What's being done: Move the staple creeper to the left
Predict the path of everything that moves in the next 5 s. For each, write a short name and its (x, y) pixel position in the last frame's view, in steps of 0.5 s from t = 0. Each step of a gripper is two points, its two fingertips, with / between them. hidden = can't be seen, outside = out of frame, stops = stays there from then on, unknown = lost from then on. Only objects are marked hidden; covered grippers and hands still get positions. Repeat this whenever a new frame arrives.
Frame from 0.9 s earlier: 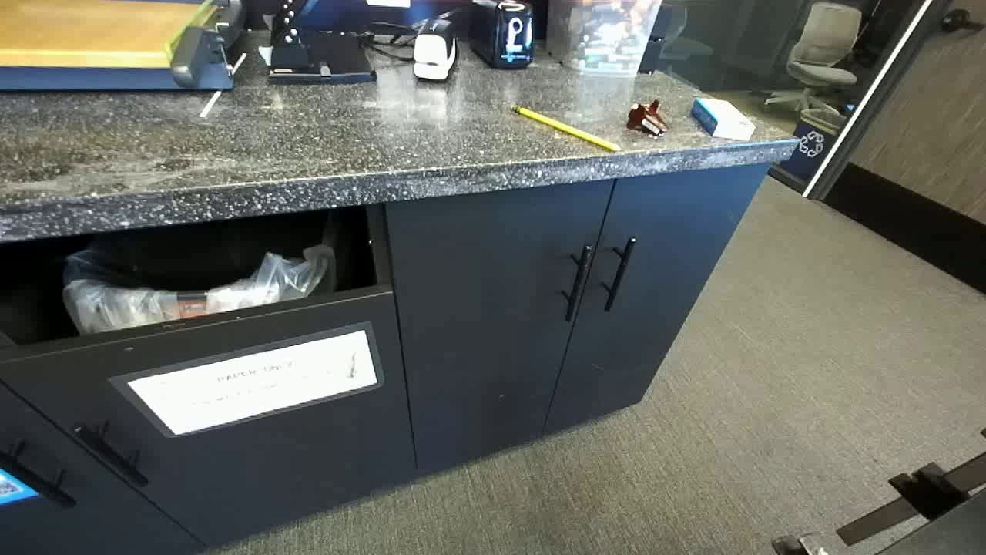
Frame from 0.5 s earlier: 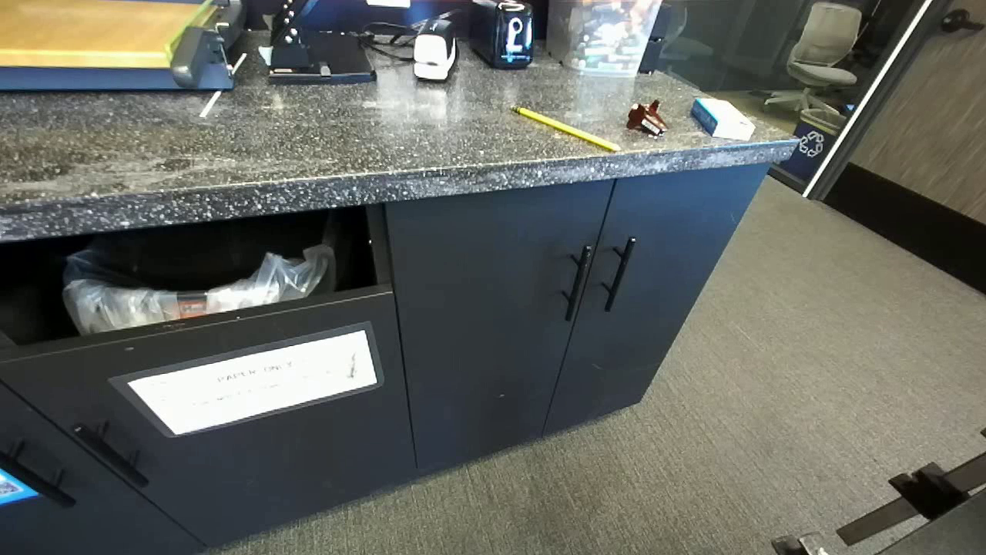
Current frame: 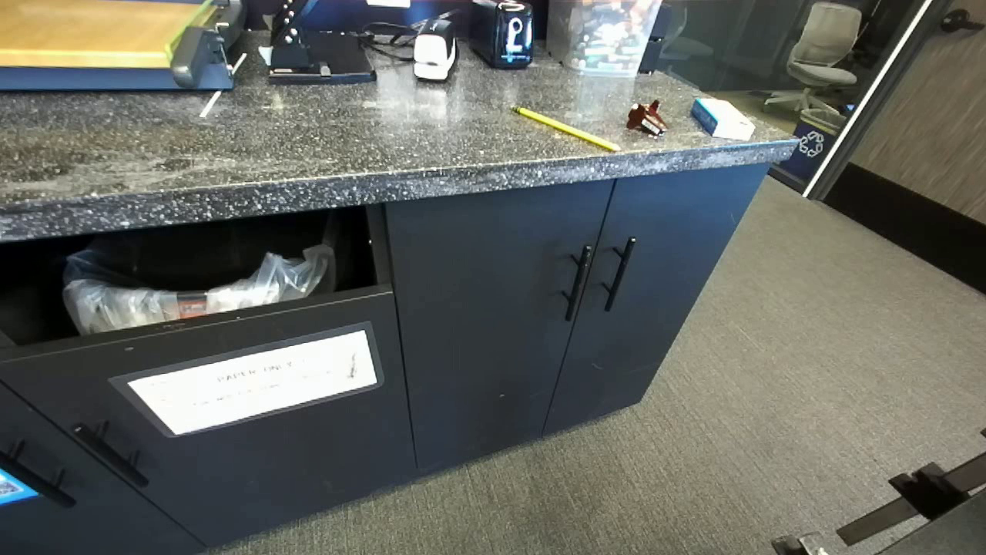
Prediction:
dark red staple remover: (647, 119) (647, 119) (647, 119) (647, 119) (647, 119) (647, 119) (651, 119) (601, 107) (543, 94) (489, 85) (494, 127)
black robot gripper: outside (823, 37)/(906, 45) (745, 33)/(818, 35) (694, 71)/(756, 71) (660, 105)/(718, 103) (635, 124)/(693, 118) (637, 129)/(672, 129) (589, 119)/(616, 120) (532, 106)/(556, 106) (480, 97)/(500, 97) (488, 139)/(511, 137)

